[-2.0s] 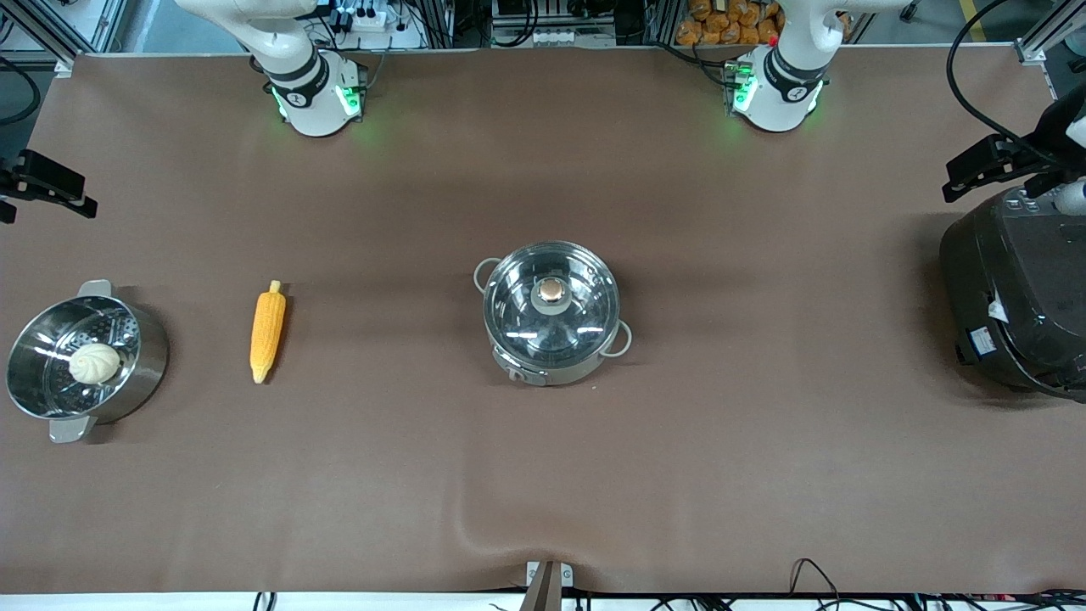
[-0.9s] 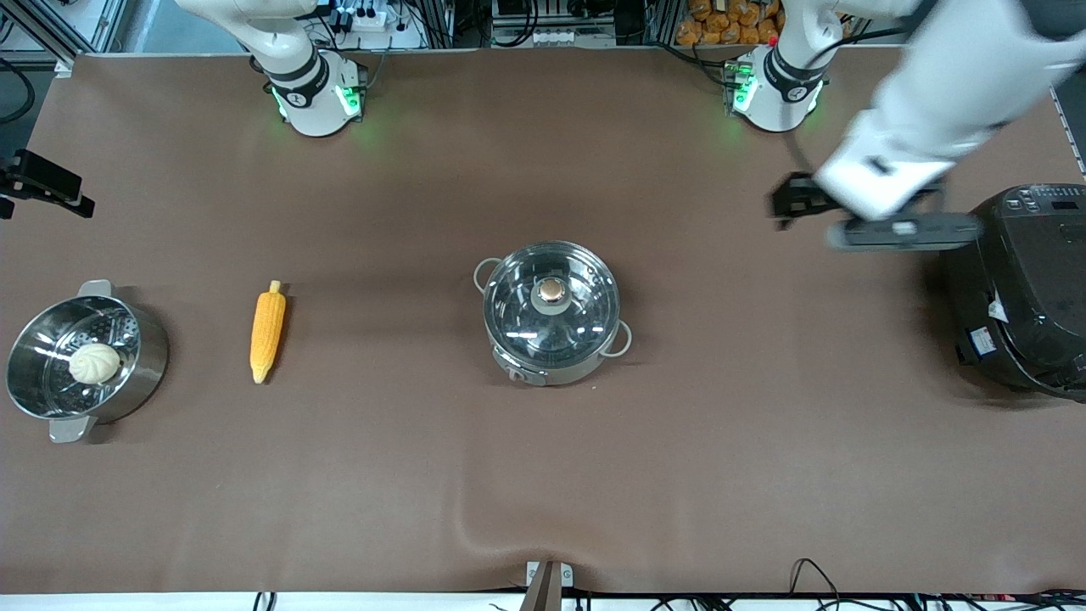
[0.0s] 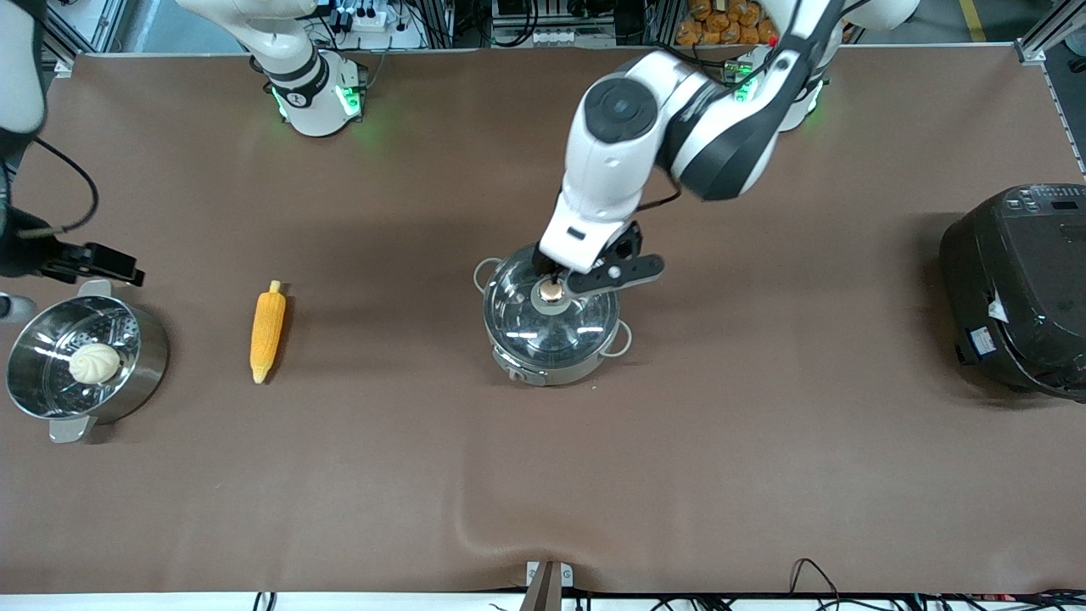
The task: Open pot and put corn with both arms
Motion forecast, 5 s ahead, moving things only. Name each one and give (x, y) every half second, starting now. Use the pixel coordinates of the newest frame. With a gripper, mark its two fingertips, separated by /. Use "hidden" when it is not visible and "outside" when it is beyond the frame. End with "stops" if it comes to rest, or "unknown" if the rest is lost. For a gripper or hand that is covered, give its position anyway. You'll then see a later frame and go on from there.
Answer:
yellow corn cob: (266, 333) (266, 333) (266, 333) (266, 333) (267, 333) (268, 333) (269, 333) (270, 333) (254, 334) (247, 337) (325, 333)
glass pot lid with knob: (551, 302) (551, 302) (551, 302) (551, 302) (551, 302) (551, 302) (551, 302) (553, 302) (623, 279) (722, 266) (770, 282)
robot's left gripper: (554, 279)/(608, 267) (538, 306)/(588, 292) (525, 305)/(575, 292) (531, 307)/(573, 296) (530, 303)/(566, 294) (531, 302)/(564, 294) (538, 303)/(564, 297) (542, 301)/(568, 294) (596, 263)/(627, 255) (744, 265)/(777, 259) (842, 278)/(872, 275)
robot's right gripper: (79, 277)/(140, 280) (140, 313)/(192, 315) (201, 339)/(248, 340) (236, 331)/(280, 329) (242, 324)/(285, 321) (254, 325)/(278, 323) (258, 325)/(275, 324) (260, 325)/(274, 324) (251, 327)/(266, 326) (214, 331)/(231, 329) (245, 337)/(263, 335)

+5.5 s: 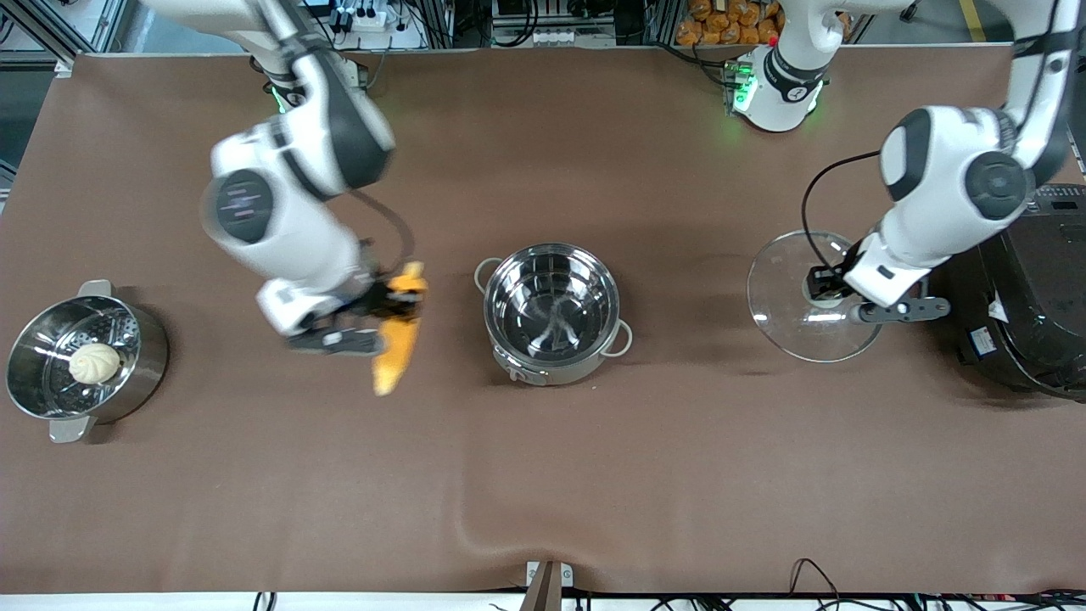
yellow corn cob: (399, 329) (509, 323) (537, 309) stops
glass pot lid with knob: (816, 297) (797, 312) (790, 318) stops
robot's left gripper: (816, 295)/(843, 293) (795, 308)/(820, 306) (786, 317)/(812, 315) (793, 327)/(843, 324) (833, 272)/(898, 267) (845, 265)/(912, 259) (870, 229)/(939, 221) (900, 205)/(969, 195) (917, 202)/(989, 192) stops
robot's right gripper: (390, 318)/(408, 318) (507, 310)/(523, 315) (534, 296)/(550, 302) (524, 303)/(544, 310) (487, 315)/(534, 333) (345, 341)/(396, 360) (224, 319)/(280, 331) (149, 285)/(209, 288) (66, 244)/(129, 245) (12, 202)/(82, 205) (25, 191)/(95, 193)

